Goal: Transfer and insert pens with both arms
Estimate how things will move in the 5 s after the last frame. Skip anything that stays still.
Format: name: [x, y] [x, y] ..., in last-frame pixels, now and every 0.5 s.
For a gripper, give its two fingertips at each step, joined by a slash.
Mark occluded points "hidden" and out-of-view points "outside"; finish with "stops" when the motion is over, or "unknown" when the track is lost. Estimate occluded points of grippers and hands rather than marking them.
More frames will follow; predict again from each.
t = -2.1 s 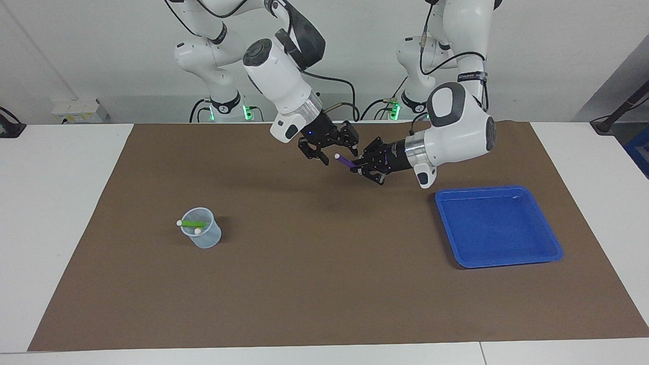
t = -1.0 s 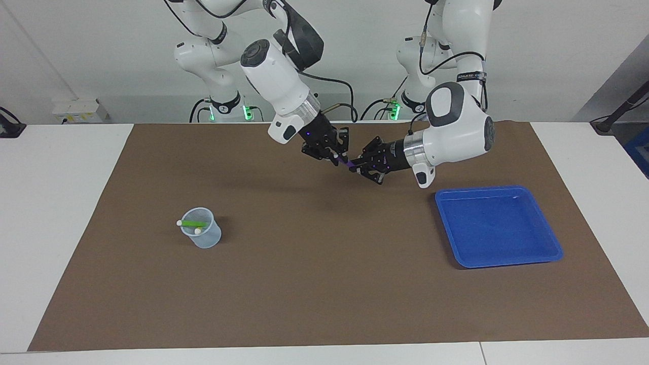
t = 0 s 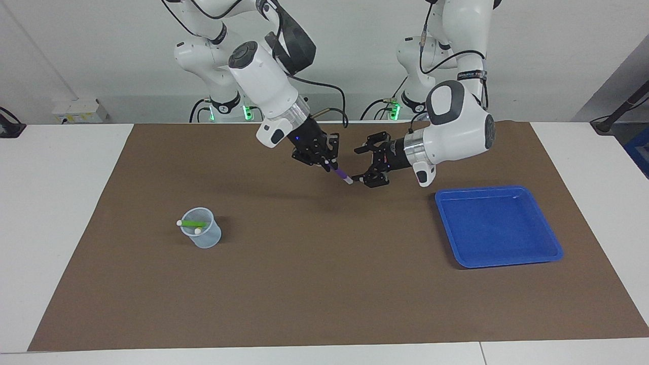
purple pen: [339, 171] [297, 187] [233, 197] [187, 197] [186, 198] [184, 195] [182, 186] [182, 196] [190, 206] [195, 213] [199, 220]
robot's left gripper: [354, 179]/[356, 155] [373, 177]/[381, 152] [416, 176]/[435, 159] [447, 167]/[475, 159] [464, 150]/[496, 147] [493, 135]/[528, 141] [491, 134]/[526, 141] [503, 139]/[540, 144] stops
robot's right gripper: [330, 169]/[337, 168] [291, 185]/[298, 183] [221, 198]/[227, 195] [179, 196]/[186, 193] [179, 200]/[186, 198] [180, 198]/[187, 195] [175, 181]/[182, 180] [176, 198]/[183, 196] [186, 207]/[193, 205] [183, 210]/[200, 205] [165, 191]/[200, 183]

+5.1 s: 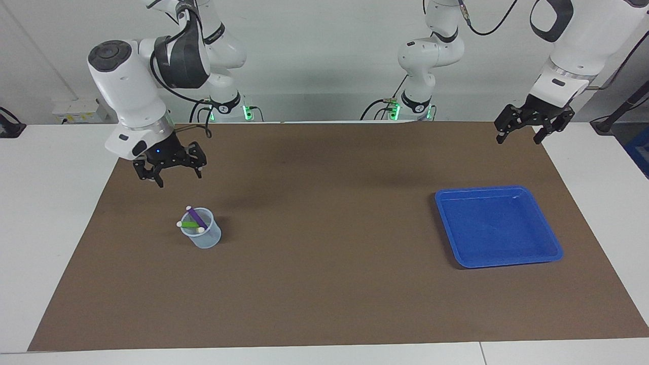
robot's right gripper: [164, 186]/[199, 177] [162, 152]/[198, 144] [163, 151]/[198, 143] stops

